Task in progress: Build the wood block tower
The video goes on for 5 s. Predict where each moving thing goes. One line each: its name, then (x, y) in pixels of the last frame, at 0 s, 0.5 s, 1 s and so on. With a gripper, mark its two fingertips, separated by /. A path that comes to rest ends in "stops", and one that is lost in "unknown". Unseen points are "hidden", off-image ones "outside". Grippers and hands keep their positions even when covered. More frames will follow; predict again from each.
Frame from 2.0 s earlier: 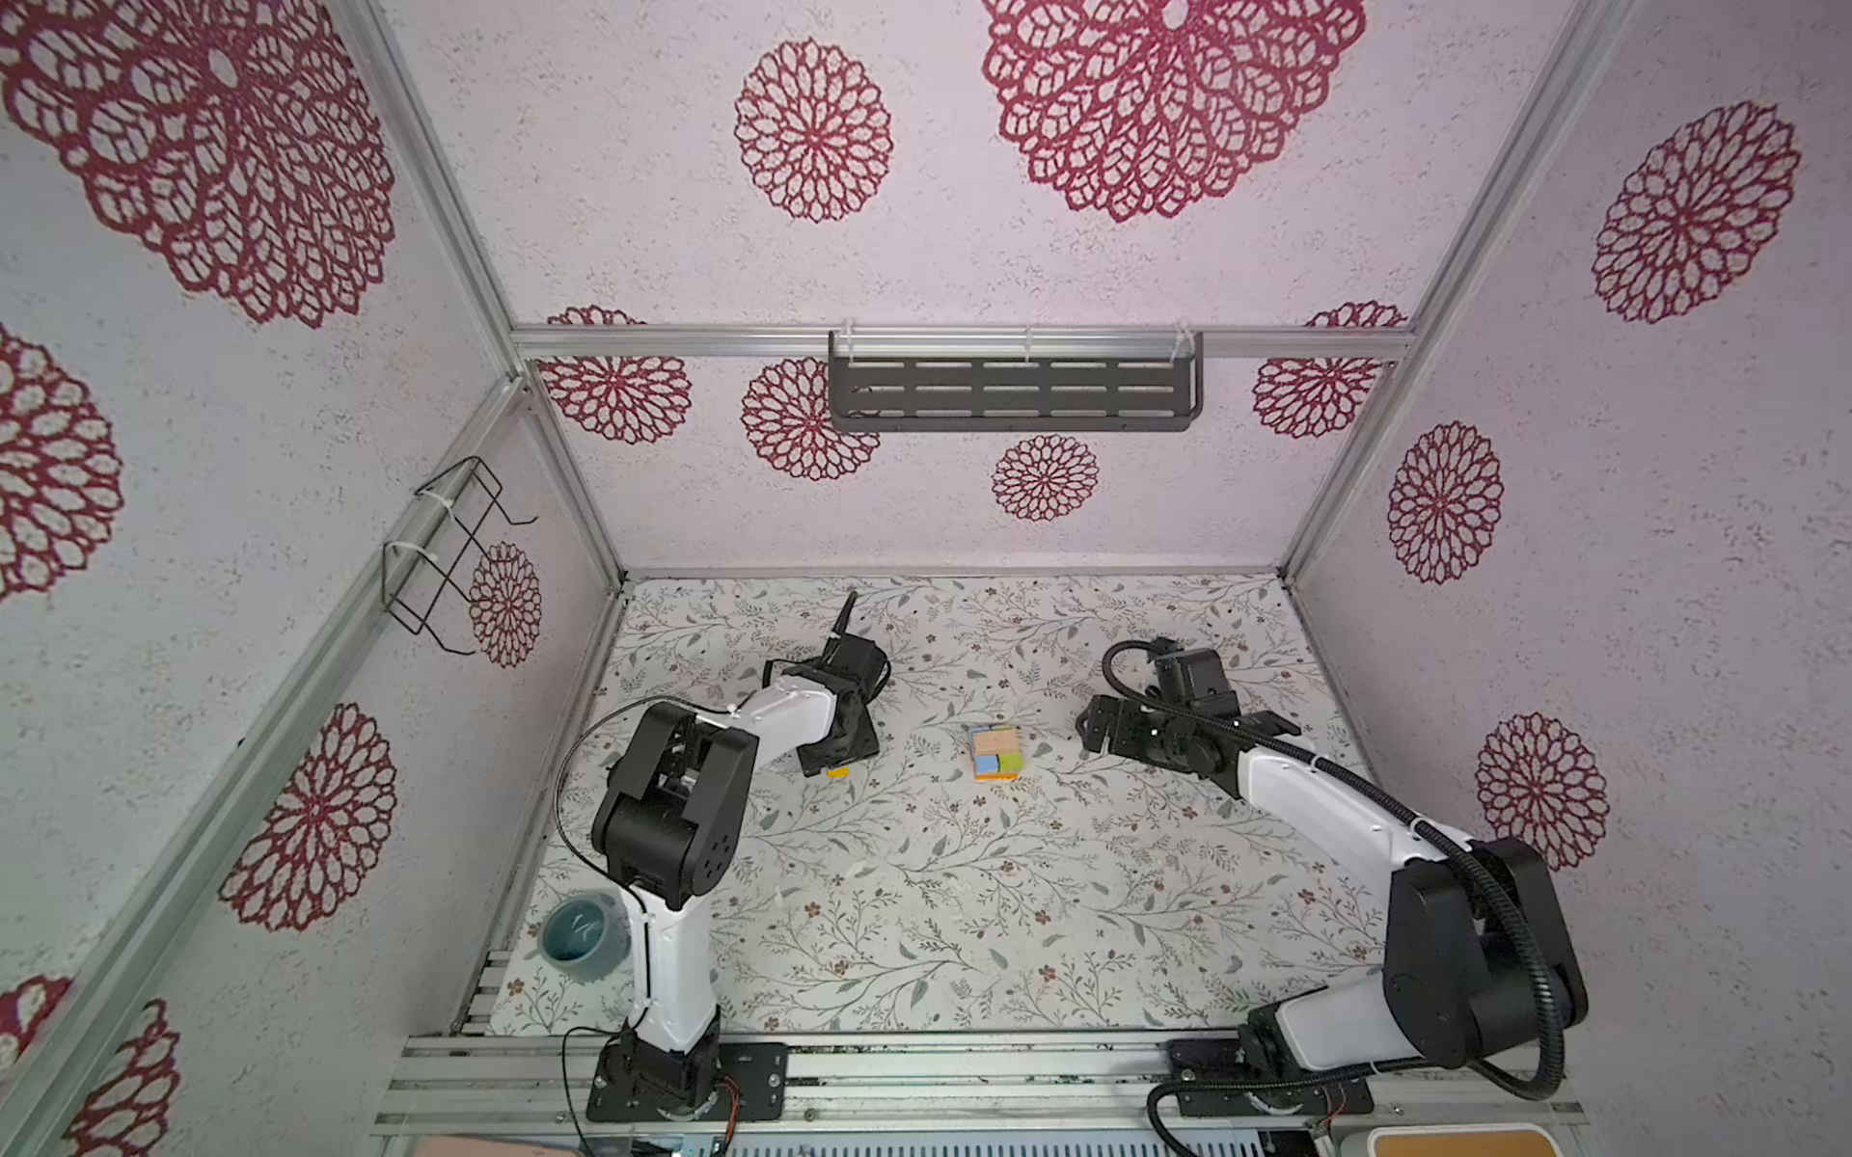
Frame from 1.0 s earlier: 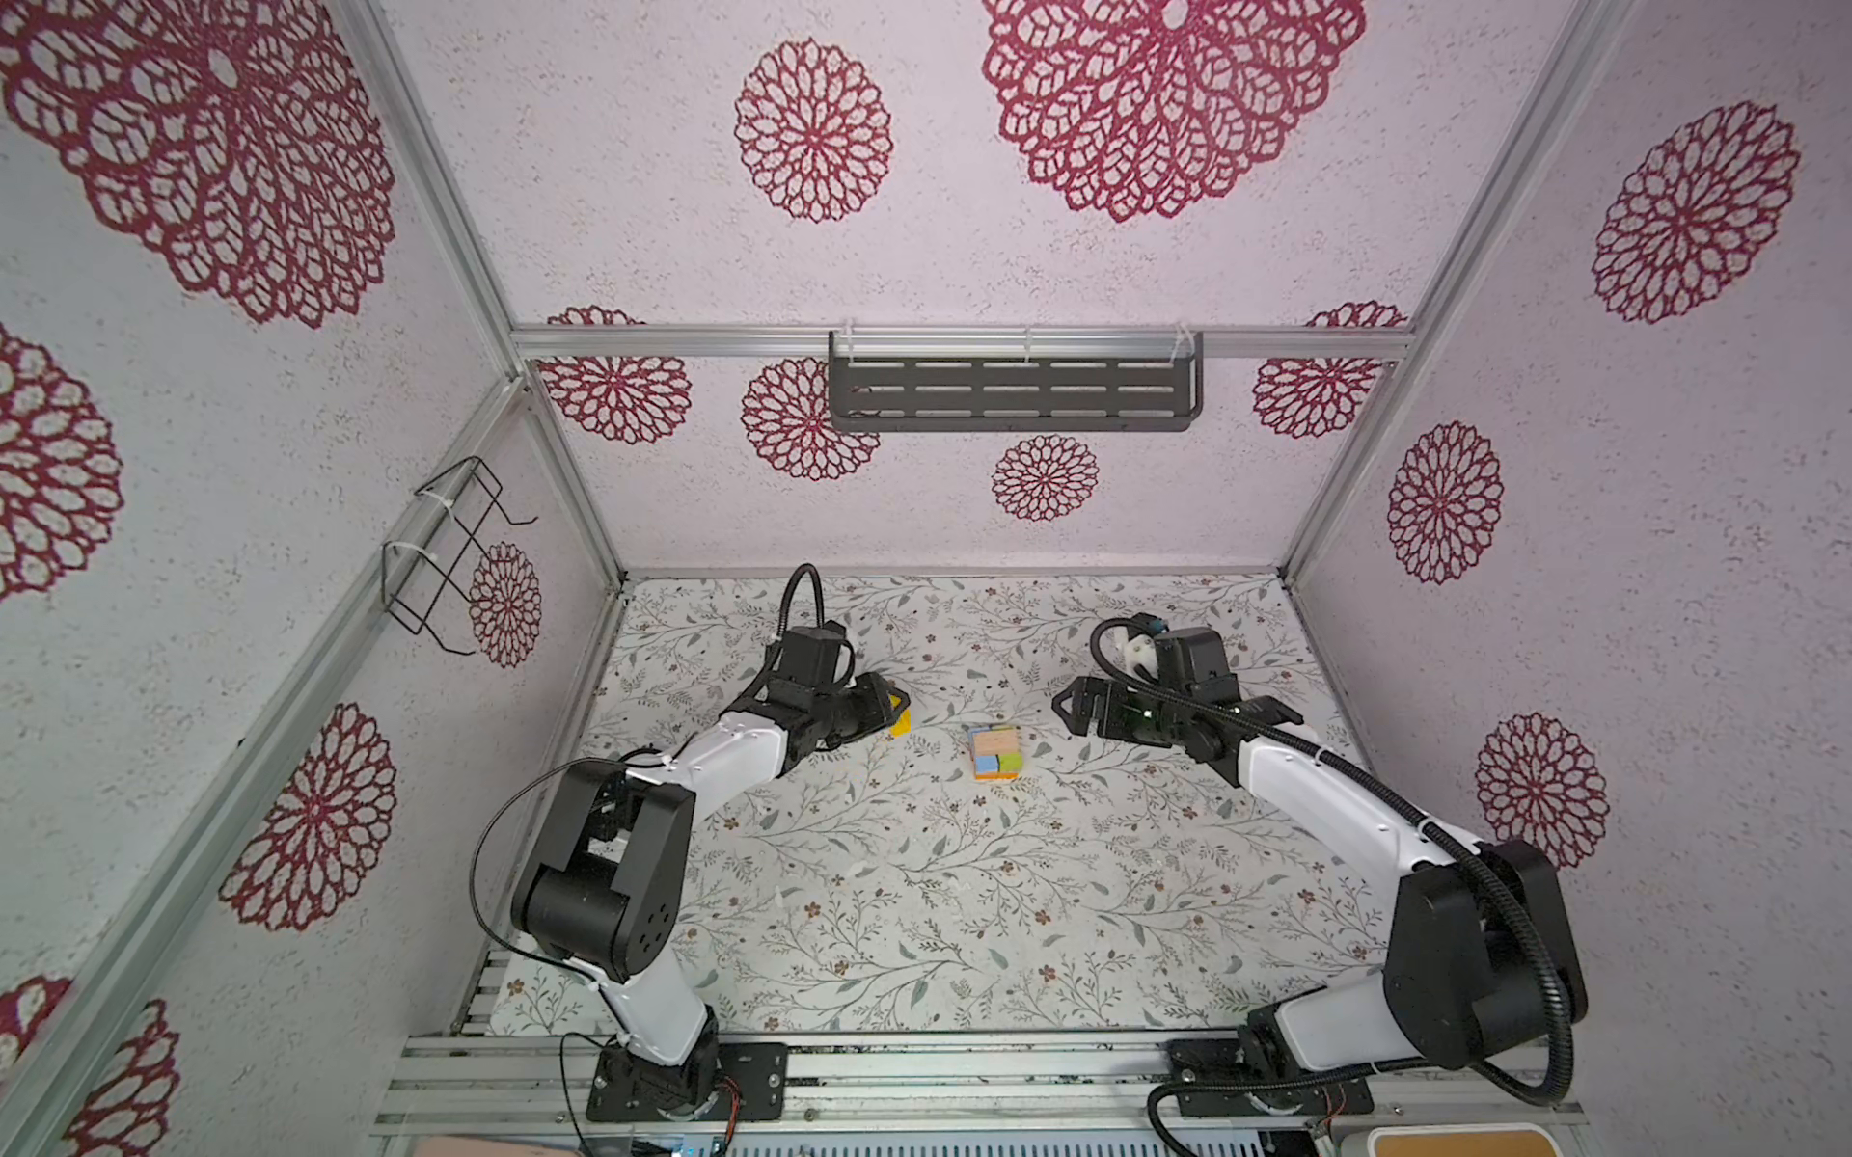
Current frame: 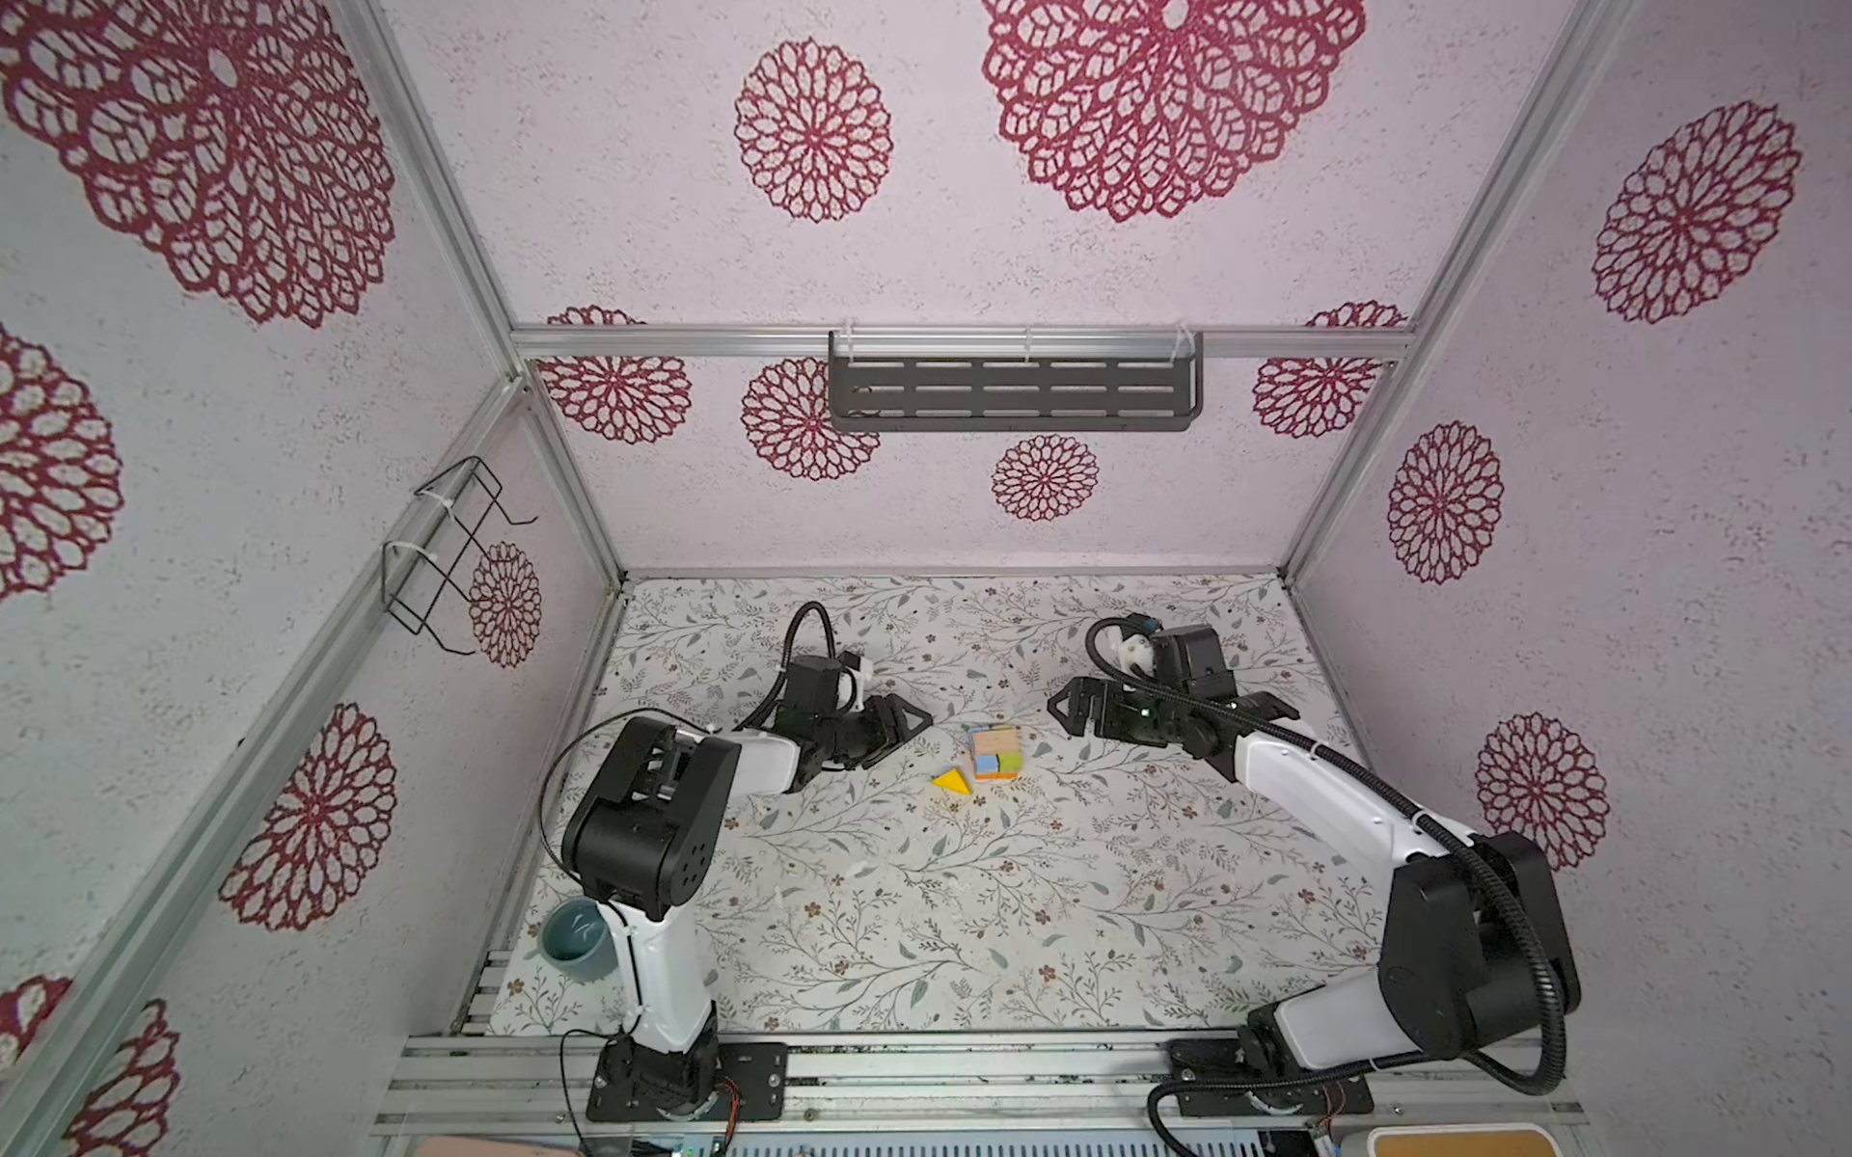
robot's left gripper: (906, 736)/(930, 720) (857, 705)/(888, 687) (799, 749)/(837, 726) (782, 783)/(822, 759) stops
robot's right gripper: (1050, 704)/(1105, 712) (1029, 700)/(1085, 699) (950, 763)/(985, 741) (916, 788)/(942, 762) (918, 792)/(946, 762) (924, 799)/(951, 769) (928, 804)/(950, 780) (933, 817)/(954, 794) (937, 807)/(951, 792) (947, 779)/(960, 763) (958, 779)/(969, 761)

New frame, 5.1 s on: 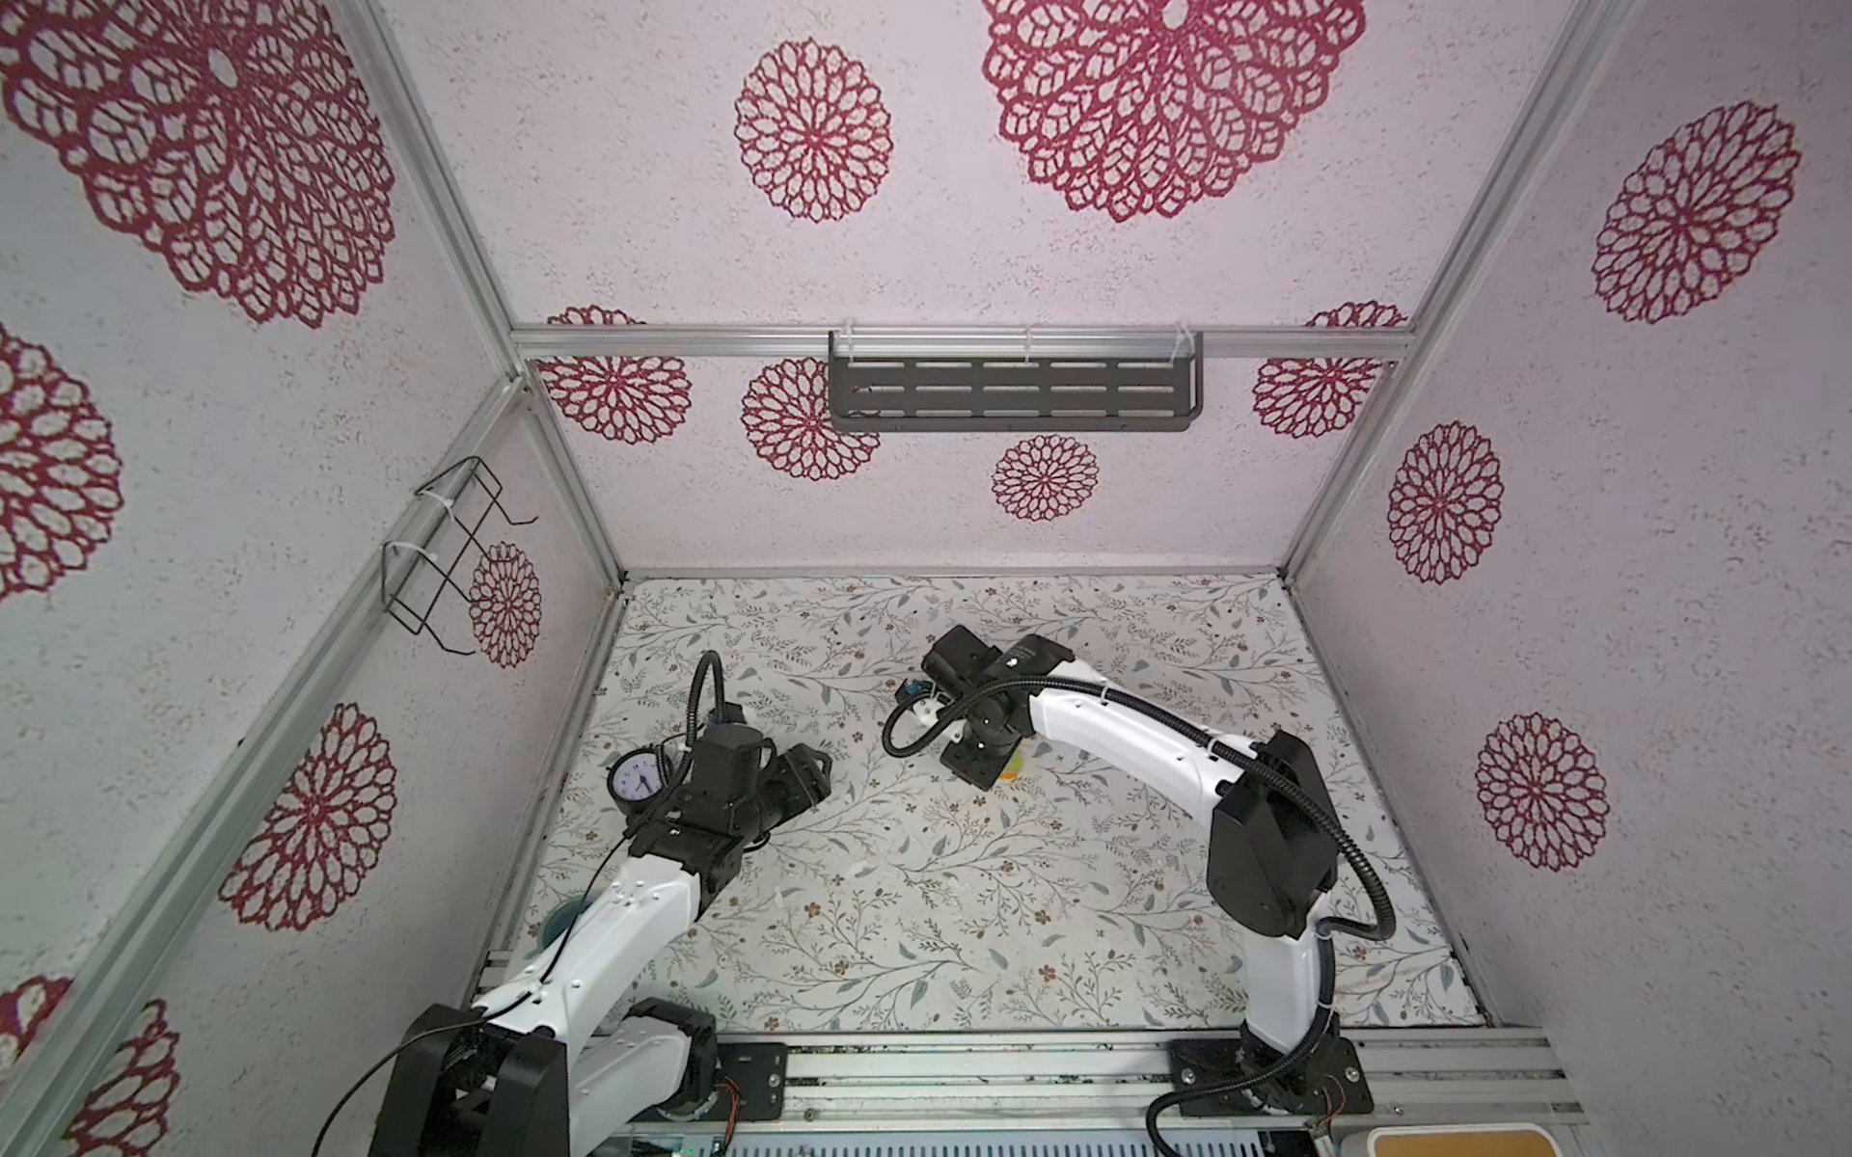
robot's right gripper: (963, 770)/(974, 753) (986, 743)/(998, 726) stops

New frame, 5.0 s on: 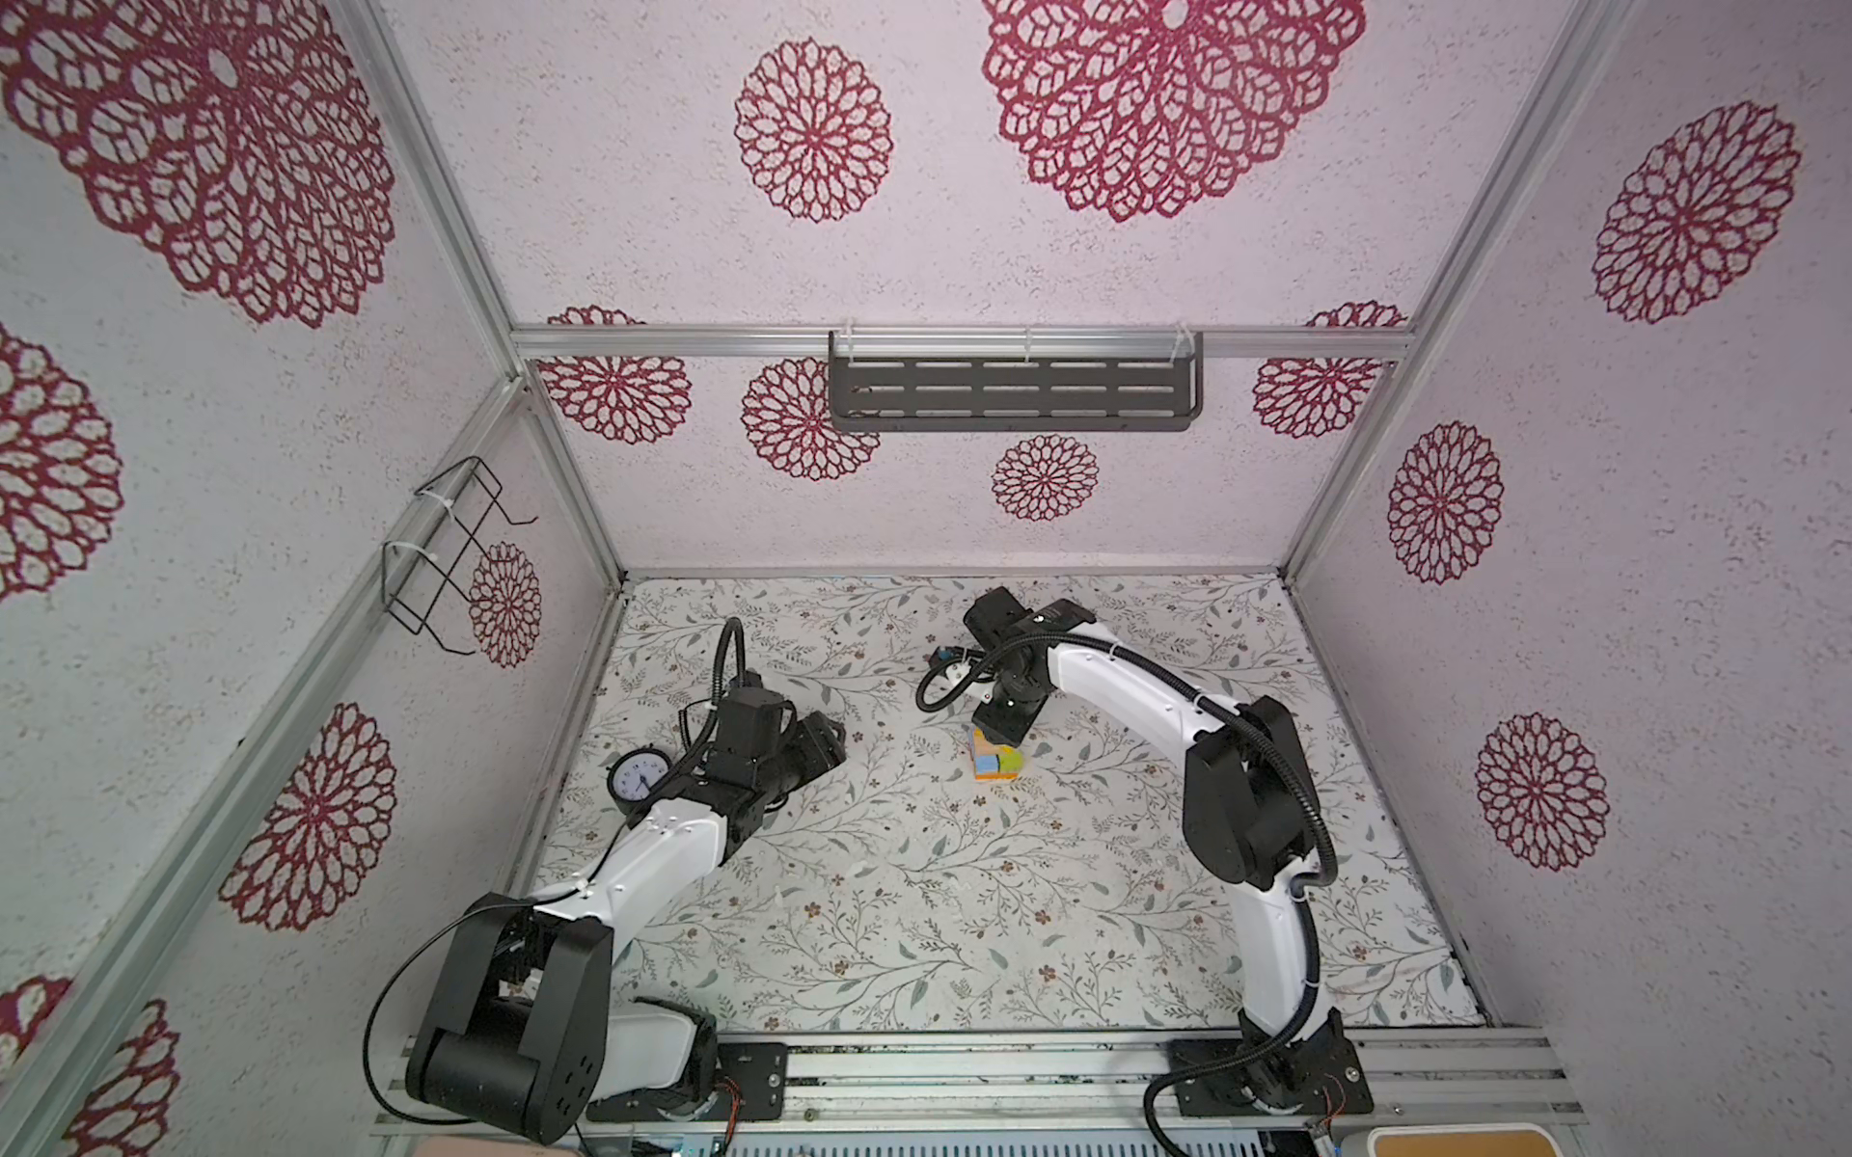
robot's left gripper: (805, 753)/(844, 731) (804, 743)/(843, 720) (781, 727)/(826, 702) (696, 722)/(767, 683) (627, 746)/(705, 704) (600, 755)/(672, 715) (604, 741)/(674, 712) (619, 743)/(688, 716) (627, 719)/(698, 697) stops
robot's right gripper: (989, 735)/(1003, 714) (985, 726)/(1003, 698) (995, 709)/(1018, 677) (1047, 682)/(1113, 647) (1168, 707)/(1249, 712) (1228, 733)/(1308, 756) (1232, 740)/(1309, 766) (1229, 762)/(1309, 786) (1212, 729)/(1289, 746) stops

